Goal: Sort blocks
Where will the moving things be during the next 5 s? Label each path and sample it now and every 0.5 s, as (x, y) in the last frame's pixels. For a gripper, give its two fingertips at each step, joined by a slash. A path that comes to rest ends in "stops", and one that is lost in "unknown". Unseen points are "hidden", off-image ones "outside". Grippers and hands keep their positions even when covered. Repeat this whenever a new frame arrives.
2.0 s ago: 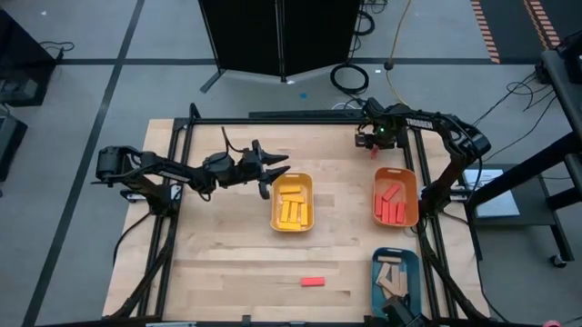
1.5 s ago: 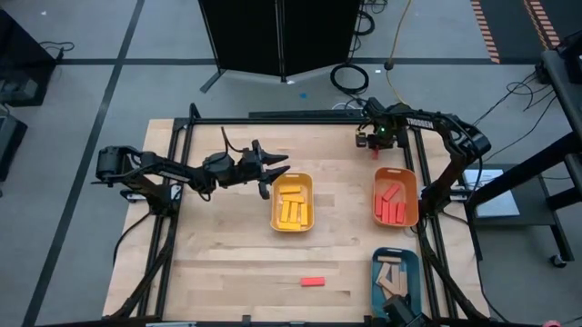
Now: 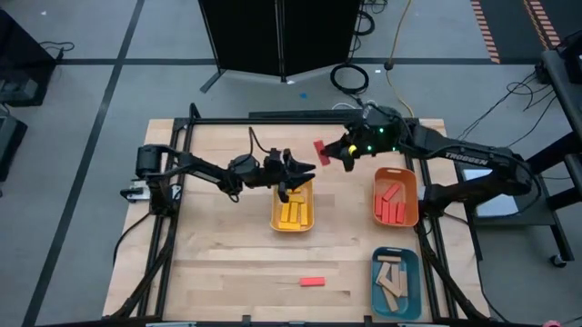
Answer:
red block: (322, 153) (312, 162) (305, 166) (306, 168) (310, 168) (344, 178) (384, 195) stops
robot's left gripper: (315, 167)/(314, 174) (315, 167)/(315, 175) (315, 168)/(315, 176) (315, 173)/(315, 175) (316, 173)/(316, 175) (352, 182)/(352, 184) (394, 192)/(394, 194) (394, 189)/(395, 191) (392, 187)/(395, 198) (393, 186)/(395, 199) (341, 227)/(338, 240)
robot's right gripper: (322, 149)/(323, 148) (316, 163)/(316, 162) (305, 165)/(305, 164) (305, 167)/(306, 164) (312, 169)/(314, 162) (342, 148)/(345, 140) (363, 143)/(366, 136) (361, 145)/(364, 138) (358, 146)/(362, 138) (359, 149)/(362, 142) (362, 155)/(365, 147)

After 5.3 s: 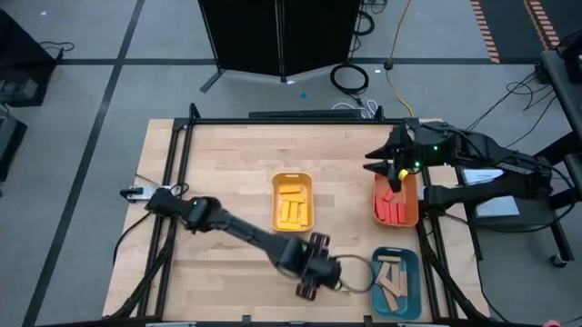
red block: (312, 282) hidden hidden hidden (372, 231) (379, 189) (385, 188) (387, 189) (393, 195) stops
robot's left gripper: (327, 258)/(323, 272) (318, 272)/(318, 286) (314, 276)/(315, 289) (325, 272)/(325, 277) (371, 227)/(371, 232) (382, 187)/(384, 190) (389, 184)/(391, 187) (385, 186)/(388, 191) (388, 182)/(393, 190) (389, 180)/(393, 193) (366, 178)/(368, 195)
robot's right gripper: (363, 165)/(365, 156) (365, 188)/(365, 179) (372, 191)/(372, 183) (377, 187)/(377, 179) (380, 189)/(378, 182) (386, 184)/(383, 177) (387, 181)/(384, 173) (386, 180)/(383, 173) (386, 181)/(383, 173) (388, 181)/(385, 173) (390, 184)/(387, 175)

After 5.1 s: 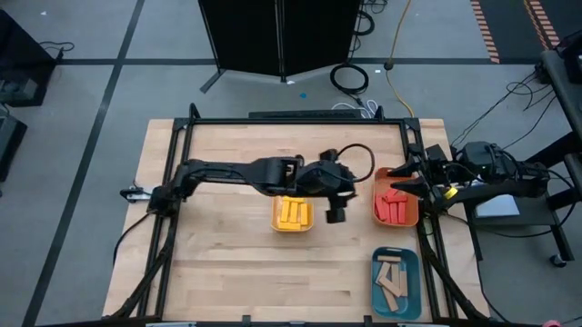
robot's left gripper: (358, 178)/(360, 194) (300, 172)/(304, 189) (243, 179)/(246, 194) (218, 179)/(216, 193) (223, 178)/(222, 192) (228, 184)/(226, 197) stops
robot's right gripper: (390, 185)/(387, 176) (380, 187)/(376, 178) (366, 195)/(363, 186) (362, 196)/(360, 186) (368, 196)/(366, 188) (365, 186)/(365, 178) stops

